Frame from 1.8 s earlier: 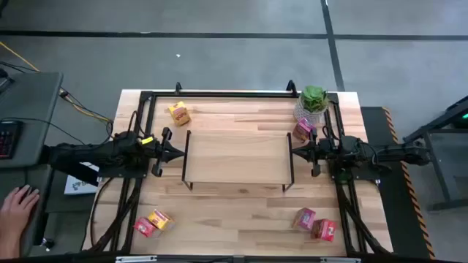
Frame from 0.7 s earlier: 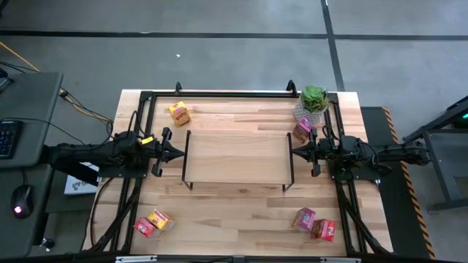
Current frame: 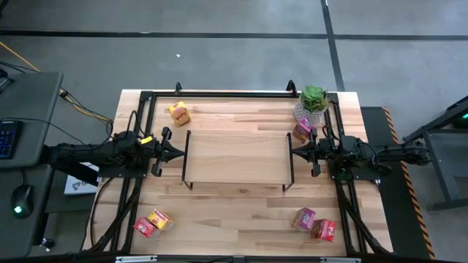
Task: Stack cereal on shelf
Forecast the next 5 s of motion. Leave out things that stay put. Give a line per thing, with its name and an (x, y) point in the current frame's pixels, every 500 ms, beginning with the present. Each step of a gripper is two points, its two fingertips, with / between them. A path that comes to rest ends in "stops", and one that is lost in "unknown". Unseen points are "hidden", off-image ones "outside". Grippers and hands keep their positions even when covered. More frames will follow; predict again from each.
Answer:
robot's left gripper: (184, 153)/(184, 153) (179, 116)/(179, 118) (174, 99)/(182, 104) (173, 103)/(180, 109) (172, 104)/(180, 111) (176, 101)/(182, 108) (173, 100)/(180, 107) (174, 102)/(180, 109) (175, 102)/(180, 109) (173, 97)/(180, 104) (173, 97)/(180, 104)

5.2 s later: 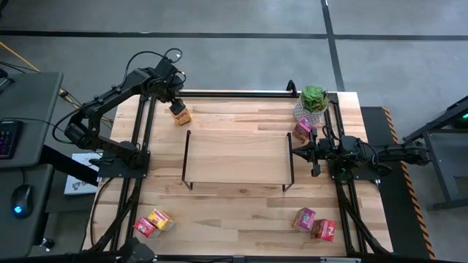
yellow cereal box: (179, 114) (180, 114) (180, 114) (181, 114) (180, 114) (181, 110) (187, 97) (202, 98) (202, 129) (203, 135) (202, 135)
robot's left gripper: (173, 96)/(180, 105) (172, 97)/(180, 106) (172, 102)/(180, 112) (174, 104)/(182, 114) (174, 106)/(180, 113) (176, 105)/(179, 109) (182, 92)/(185, 96) (195, 85)/(198, 91) (192, 127)/(193, 134) (199, 131)/(200, 137) (201, 135)/(201, 141)

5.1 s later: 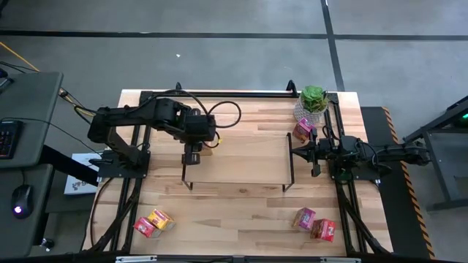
robot's left gripper: (201, 138)/(201, 145) (199, 138)/(199, 144) (199, 133)/(198, 140) (200, 131)/(199, 142) (200, 128)/(200, 140) (201, 123)/(201, 135) (202, 124)/(201, 136) (200, 123)/(200, 135) (195, 118)/(195, 131) (194, 139)/(192, 152) (195, 206)/(188, 219)

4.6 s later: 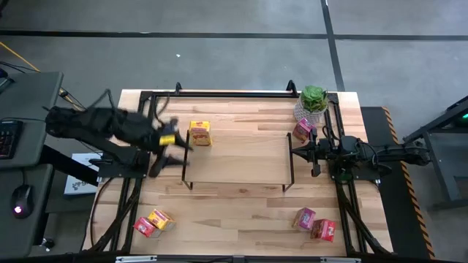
robot's left gripper: (195, 153)/(191, 166) (194, 211)/(187, 224) (178, 227)/(170, 239) (171, 221)/(165, 232) (170, 221)/(164, 233) (170, 221)/(163, 234) (172, 218)/(166, 234) (173, 218)/(166, 233) (170, 212)/(162, 227) (166, 210)/(159, 226) (165, 211)/(159, 225)

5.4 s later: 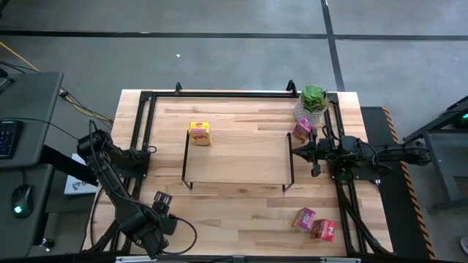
yellow cereal box: hidden (165, 236) (196, 206) (209, 159) (208, 152) (206, 152) (203, 152) (201, 153) stops
robot's left gripper: (164, 213)/(160, 223) (165, 227)/(161, 236) (201, 188)/(199, 199) (203, 150)/(203, 159) (203, 144)/(204, 152) (196, 142)/(197, 151) (193, 145)/(193, 154) (193, 144)/(193, 153) (195, 141)/(195, 151) (201, 138)/(200, 151) (202, 135)/(202, 148)

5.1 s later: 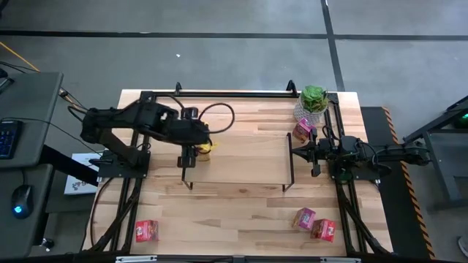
robot's left gripper: (203, 133)/(202, 147) (204, 147)/(203, 162) (194, 163)/(193, 178) (188, 153)/(189, 167) (187, 141)/(190, 154) (185, 135)/(189, 147) stops
robot's right gripper: (291, 151)/(291, 151) (291, 151)/(291, 151) (291, 151)/(291, 151) (291, 151)/(291, 151) (314, 133)/(314, 133) (314, 118)/(315, 116) (316, 119)/(327, 115) (307, 130)/(318, 125) (303, 130)/(314, 125) (303, 131)/(313, 125) (302, 129)/(307, 126)

